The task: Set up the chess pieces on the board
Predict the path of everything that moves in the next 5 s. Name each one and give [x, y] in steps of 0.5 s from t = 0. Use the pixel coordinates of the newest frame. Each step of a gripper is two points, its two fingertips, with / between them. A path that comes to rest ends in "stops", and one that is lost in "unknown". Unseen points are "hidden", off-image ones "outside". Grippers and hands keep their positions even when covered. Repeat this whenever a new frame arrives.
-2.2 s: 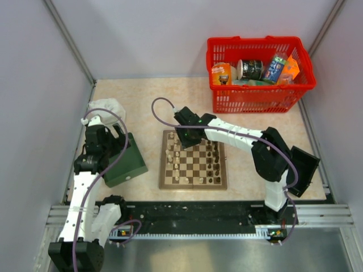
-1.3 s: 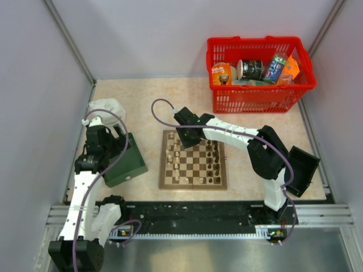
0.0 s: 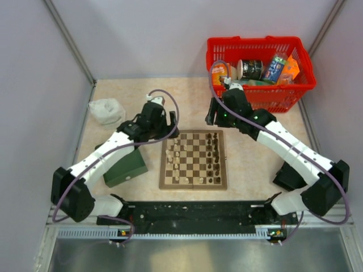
robot's left gripper: [161, 134]/[179, 132] [182, 140]/[195, 138] [182, 145]/[194, 144] [183, 145]/[192, 144] [183, 146]/[190, 146] [185, 146]/[187, 146] [184, 143]/[186, 142] [175, 126]/[177, 125] [165, 131]/[167, 130] [167, 135]/[169, 135] [170, 140]/[171, 140]
robot's right gripper: [207, 119]/[220, 120] [221, 113]/[234, 116] [222, 115]/[235, 118] [222, 115]/[236, 118] [222, 115]/[235, 118] [222, 116]/[235, 118] [222, 116]/[235, 119] [221, 117]/[234, 119] [219, 118]/[232, 120] stops

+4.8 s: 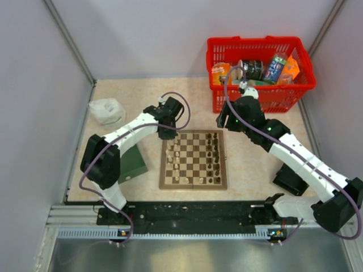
robot's left gripper: [169, 139]/[171, 138] [170, 141]/[172, 141] [169, 141]/[171, 141] [169, 140]/[171, 140] [170, 140]/[172, 140] [170, 140]/[171, 140] [169, 140]/[171, 140] [168, 140]/[171, 140] [165, 139]/[172, 138] [161, 132]/[176, 131] [179, 145]/[194, 150]

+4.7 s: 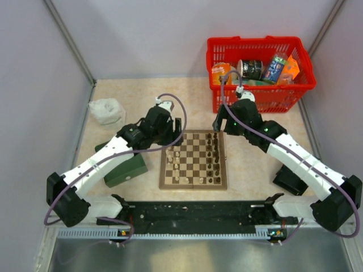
robot's left gripper: [168, 139]/[183, 140] [187, 152]/[201, 159] [193, 162]/[207, 172] [192, 167]/[205, 177] [194, 171]/[205, 180] [197, 176]/[204, 182] [200, 177]/[203, 180] [199, 175]/[200, 176] [185, 158]/[186, 159] [168, 169]/[169, 169] [171, 171]/[172, 172]
robot's right gripper: [214, 124]/[232, 126] [221, 120]/[241, 125] [224, 120]/[244, 127] [224, 120]/[244, 127] [225, 122]/[245, 129] [225, 122]/[245, 129] [225, 122]/[245, 129] [225, 123]/[245, 129] [224, 123]/[244, 130] stops

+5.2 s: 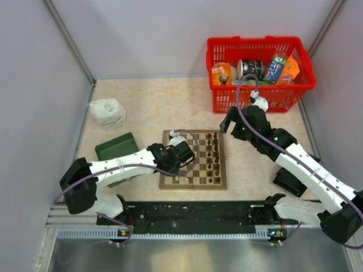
robot's left gripper: [170, 172]/[172, 172] [169, 171]/[170, 171] [170, 171]/[171, 172] [169, 171]/[170, 172] [168, 171]/[170, 171] [164, 171]/[169, 172] [174, 162]/[182, 164] [185, 172]/[193, 175] [184, 175]/[192, 178] [182, 177]/[189, 180] [183, 179]/[188, 180]

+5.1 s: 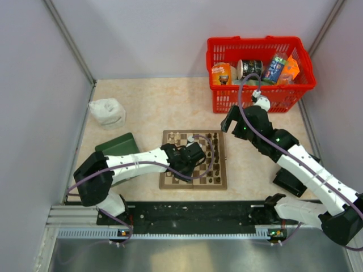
robot's left gripper: [184, 179]/[187, 180] [186, 173]/[188, 174] [176, 169]/[178, 170] [168, 178]/[170, 178] stops

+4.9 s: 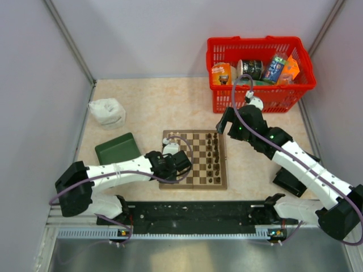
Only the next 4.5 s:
robot's left gripper: [168, 179]/[170, 180] [168, 179]/[170, 179] [167, 179]/[170, 179] [167, 179]/[170, 179] [166, 179]/[170, 179] [161, 177]/[171, 178] [151, 157]/[166, 156] [163, 144]/[177, 145] [169, 128]/[179, 130] [169, 130]/[179, 132]

